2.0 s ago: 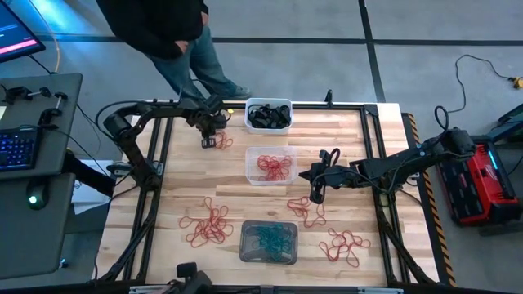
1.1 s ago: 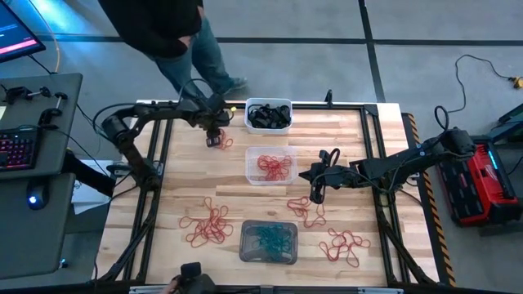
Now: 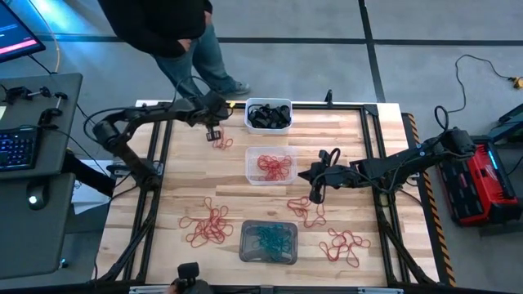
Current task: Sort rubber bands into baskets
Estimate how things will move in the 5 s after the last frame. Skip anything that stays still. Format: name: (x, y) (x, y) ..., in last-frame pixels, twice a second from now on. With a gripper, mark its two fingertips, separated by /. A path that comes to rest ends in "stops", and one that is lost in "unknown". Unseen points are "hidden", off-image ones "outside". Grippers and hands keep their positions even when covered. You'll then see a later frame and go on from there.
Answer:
red rubber band: (222, 136) (229, 134) (242, 138) (257, 150) (273, 162) (276, 165) stops
robot's left gripper: (217, 120)/(217, 120) (226, 127)/(226, 127) (239, 128)/(239, 128) (257, 145)/(257, 145) (271, 157)/(271, 157) (273, 162)/(273, 162) (274, 158)/(274, 163) (265, 153)/(265, 153) (240, 145)/(240, 145) (226, 139)/(226, 140) (223, 143)/(224, 148)

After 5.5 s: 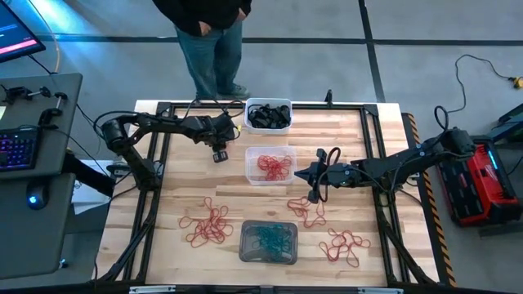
red rubber band: (223, 142) (234, 145) (245, 148) (255, 152) (262, 162) (270, 165) stops
robot's left gripper: (222, 142)/(223, 145) (225, 137)/(225, 137) (232, 138)/(232, 138) (251, 143)/(251, 143) (264, 154)/(264, 154) (272, 160)/(272, 160) (275, 163)/(275, 167) (275, 172)/(275, 172) (262, 173)/(262, 173) (251, 175)/(251, 175) (249, 179)/(249, 179)
robot's right gripper: (294, 174)/(294, 174) (294, 174)/(294, 174) (294, 173)/(294, 173) (294, 172)/(294, 172) (291, 175)/(291, 175) (289, 175)/(289, 175) (288, 175)/(288, 175) (287, 176)/(289, 171) (288, 185)/(289, 179) (298, 191)/(300, 185) (312, 200)/(313, 194)

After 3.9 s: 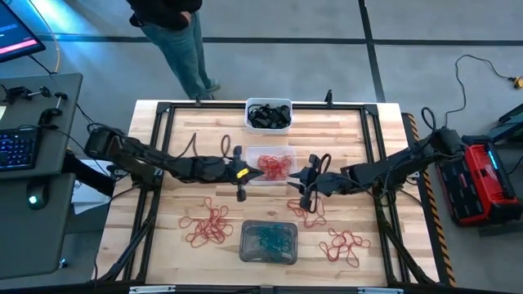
red rubber band: (312, 209) (312, 209) (312, 209) (312, 209) (311, 208) (311, 208) (297, 199) (284, 182) (272, 168) stops
robot's left gripper: (265, 173)/(265, 173) (252, 176)/(252, 176) (249, 179)/(249, 179) (249, 179)/(249, 179) (249, 179)/(249, 179) (249, 179)/(249, 179) (250, 180)/(250, 180) (251, 178)/(251, 178) (248, 177)/(248, 177) (242, 178)/(242, 178) (242, 178)/(242, 178)
robot's right gripper: (287, 182)/(288, 177) (295, 189)/(297, 183) (311, 199)/(312, 193) (315, 200)/(316, 194) (315, 200)/(316, 196) (309, 201)/(309, 201) (287, 181)/(287, 181) (275, 158)/(275, 158) (273, 160)/(273, 160) (272, 167)/(273, 161) (287, 184)/(287, 181)

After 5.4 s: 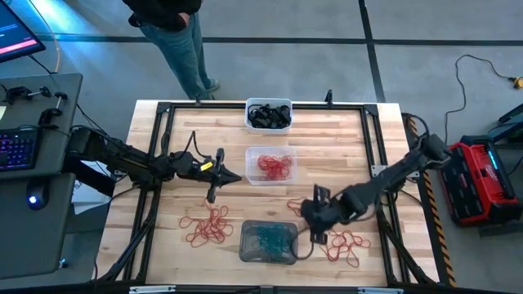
red rubber band: hidden hidden hidden hidden hidden (275, 174) (267, 169) (263, 166) stops
robot's right gripper: (306, 220)/(306, 215) (309, 227)/(311, 219) (307, 227)/(307, 223) (308, 222)/(308, 222) (301, 197)/(301, 197) (276, 170)/(276, 170) (265, 160)/(265, 160) (268, 162)/(268, 162) (271, 166)/(273, 158) (285, 193)/(286, 186) (297, 204)/(298, 197)

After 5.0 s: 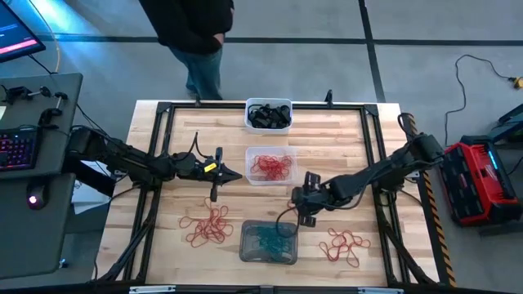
red rubber band: (297, 206) (297, 206) (297, 206) (293, 203) (278, 189) (269, 172) (268, 169) stops
robot's right gripper: (297, 204)/(298, 197) (295, 205)/(296, 199) (296, 205)/(296, 199) (291, 204)/(291, 204) (272, 177)/(272, 177) (274, 153)/(274, 153) (274, 150)/(274, 150) (274, 161)/(274, 161) (278, 147)/(278, 147) (273, 163)/(273, 163) (272, 169)/(273, 163)

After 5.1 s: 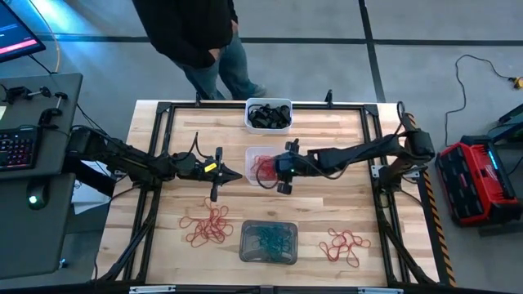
tangle of red rubber bands: (342, 244) (342, 244) (342, 244) (342, 244) (342, 244) (341, 244) (331, 233) (314, 216) (308, 207) stops
robot's right gripper: (272, 171)/(274, 165) (295, 195)/(296, 193) (320, 231)/(323, 224) (323, 232)/(328, 225) (331, 238)/(334, 230) (332, 235)/(333, 232) (317, 215)/(318, 215) (308, 195)/(308, 195) (308, 193)/(308, 193) (306, 186)/(306, 186) (308, 202)/(308, 202)

